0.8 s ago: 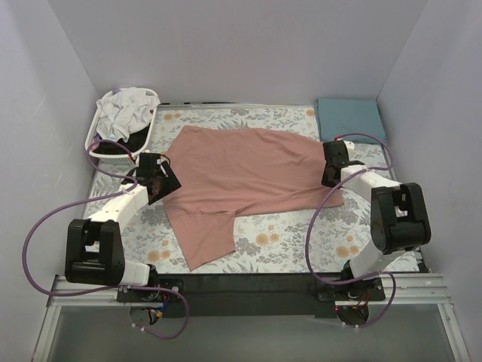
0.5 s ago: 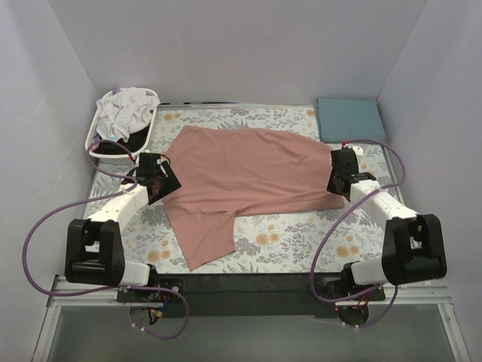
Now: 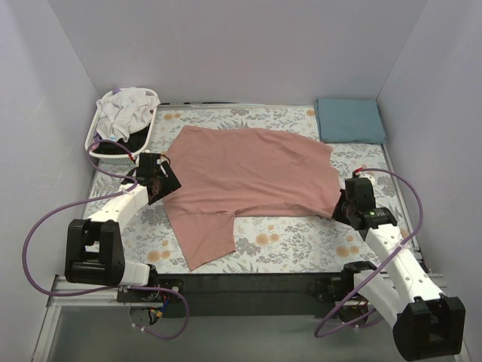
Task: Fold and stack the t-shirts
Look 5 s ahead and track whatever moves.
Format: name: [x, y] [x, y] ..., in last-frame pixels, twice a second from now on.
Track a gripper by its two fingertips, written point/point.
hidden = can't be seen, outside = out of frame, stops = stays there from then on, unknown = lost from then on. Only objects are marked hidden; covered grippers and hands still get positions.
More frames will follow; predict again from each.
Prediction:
pink t-shirt: [240, 181] [242, 182] [242, 183] [242, 183] [243, 185] [244, 187] [245, 188] stops
robot's left gripper: [166, 198]/[173, 181] [166, 200]/[173, 184] [170, 207]/[176, 190] [191, 216]/[198, 201] [181, 233]/[187, 216] [170, 225]/[175, 208] [169, 209]/[175, 193] [166, 204]/[173, 188] stops
robot's right gripper: [337, 213]/[337, 213] [336, 216]/[346, 220] [321, 207]/[331, 211] [309, 208]/[316, 211] [313, 215]/[323, 219] [312, 221]/[324, 224] [240, 233]/[245, 229] [213, 260]/[217, 254] [209, 277]/[212, 271] [218, 248]/[222, 241] [215, 258]/[218, 251]

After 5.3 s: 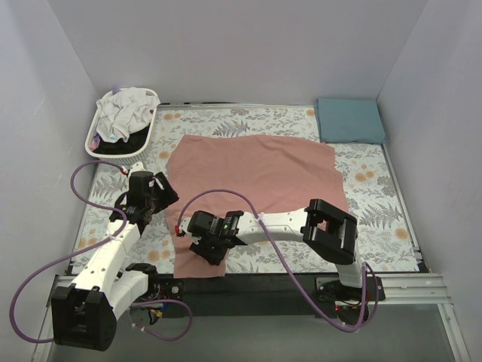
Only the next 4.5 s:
robot's left gripper: [166, 204]/[172, 188] [171, 207]/[178, 191] [176, 201]/[182, 186] [170, 193]/[176, 177] [167, 192]/[173, 176] [177, 209]/[184, 195] [181, 231]/[186, 217] [173, 229]/[178, 214] [184, 185]/[192, 170] [184, 197]/[192, 184]
robot's right gripper: [210, 264]/[213, 257] [249, 233]/[258, 225] [293, 233]/[304, 230] [294, 230]/[305, 229] [295, 234]/[306, 233] [322, 224]/[330, 227] [334, 224]/[341, 230] [338, 218]/[347, 228] [316, 186]/[329, 191] [304, 197]/[317, 199]

